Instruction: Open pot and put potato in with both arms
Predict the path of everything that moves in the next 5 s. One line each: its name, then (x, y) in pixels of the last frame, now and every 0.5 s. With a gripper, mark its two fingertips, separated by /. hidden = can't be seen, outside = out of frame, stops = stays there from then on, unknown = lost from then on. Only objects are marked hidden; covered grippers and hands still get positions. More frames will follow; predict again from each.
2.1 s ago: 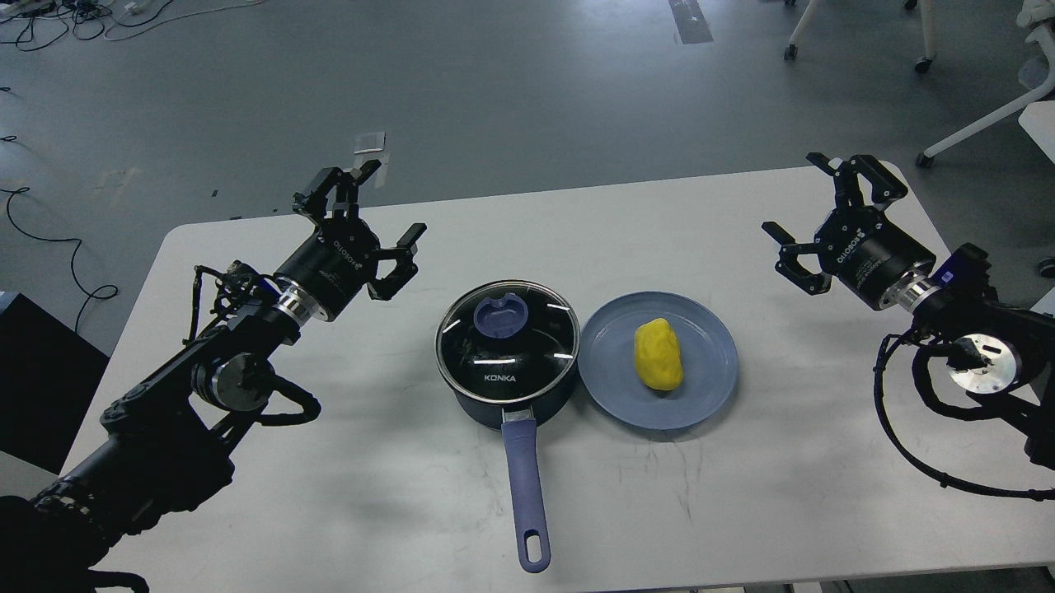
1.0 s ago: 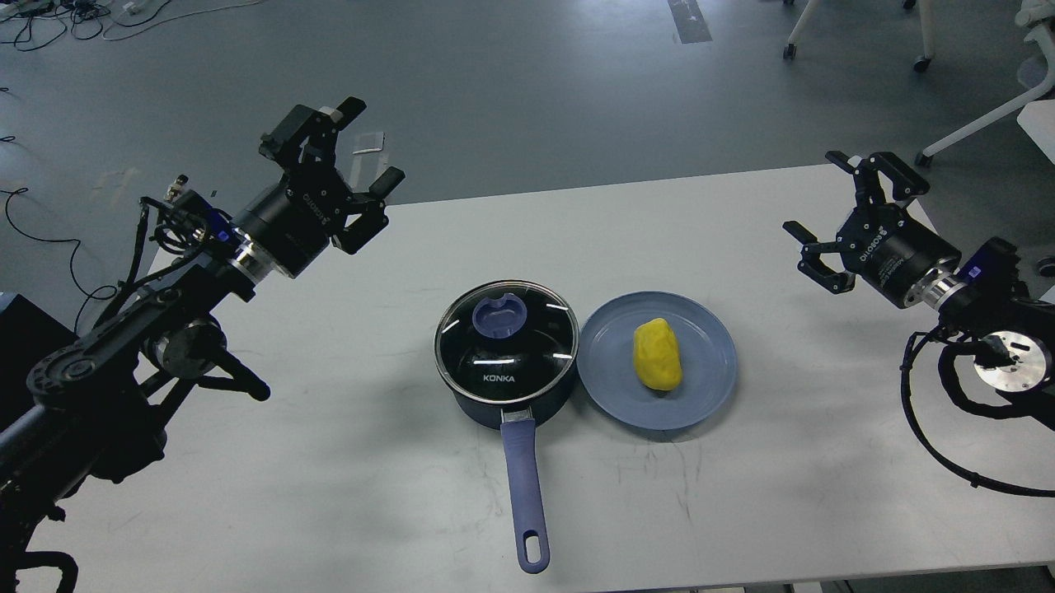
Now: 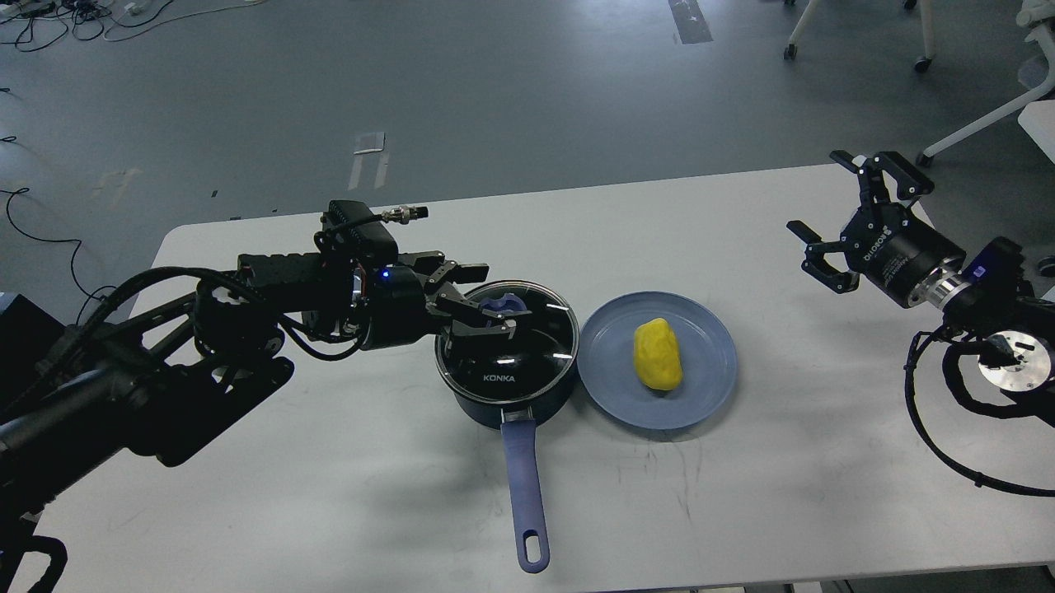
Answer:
glass lid with blue knob: (508, 339) (508, 339) (507, 337) (505, 324) (408, 295) (320, 347) (305, 372) (303, 382) stops
robot's left gripper: (535, 325)/(496, 281) (530, 342)/(493, 300) (524, 343)/(493, 306) (522, 323)/(507, 305) (412, 283)/(394, 264) (330, 343)/(310, 327) (318, 367)/(296, 353) (320, 381)/(272, 357) (330, 222)/(297, 239) (333, 58)/(354, 126) (354, 51)/(378, 125)
robot's right gripper: (831, 155)/(789, 220) (832, 154)/(790, 219) (832, 155)/(790, 220) (833, 156)/(791, 221) (833, 155)/(791, 220) (832, 155)/(790, 220) (833, 155)/(791, 220) (833, 155)/(790, 220) (864, 100)/(823, 174) (723, 162)/(754, 199) (668, 296)/(718, 281)

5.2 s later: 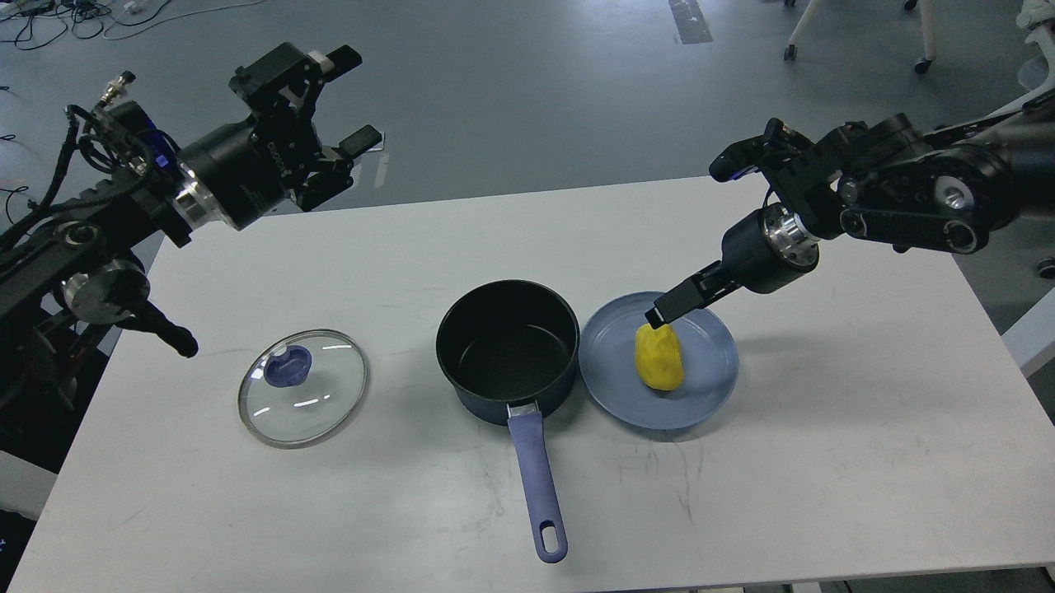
yellow potato: (658, 354) (658, 354) (658, 354) (657, 351) (631, 300) (558, 293) (526, 316) (531, 321) (528, 345) (535, 343) (541, 341)
robot's left gripper: (354, 50)/(378, 124) (348, 45)/(374, 120) (347, 47)/(373, 122) (346, 47)/(373, 122) (344, 47)/(371, 122) (337, 39)/(368, 116) (334, 35)/(366, 113) (333, 35)/(365, 112) (334, 35)/(366, 113) (334, 48)/(367, 124) (344, 109)/(384, 177)
robot's right gripper: (655, 324)/(703, 301) (643, 352)/(689, 323) (642, 366)/(688, 338) (649, 367)/(671, 354) (649, 318)/(663, 310) (540, 310)/(557, 302) (519, 328)/(539, 321) (515, 335)/(552, 322) (506, 330)/(552, 314) (572, 151)/(612, 182) (719, 121)/(707, 186)

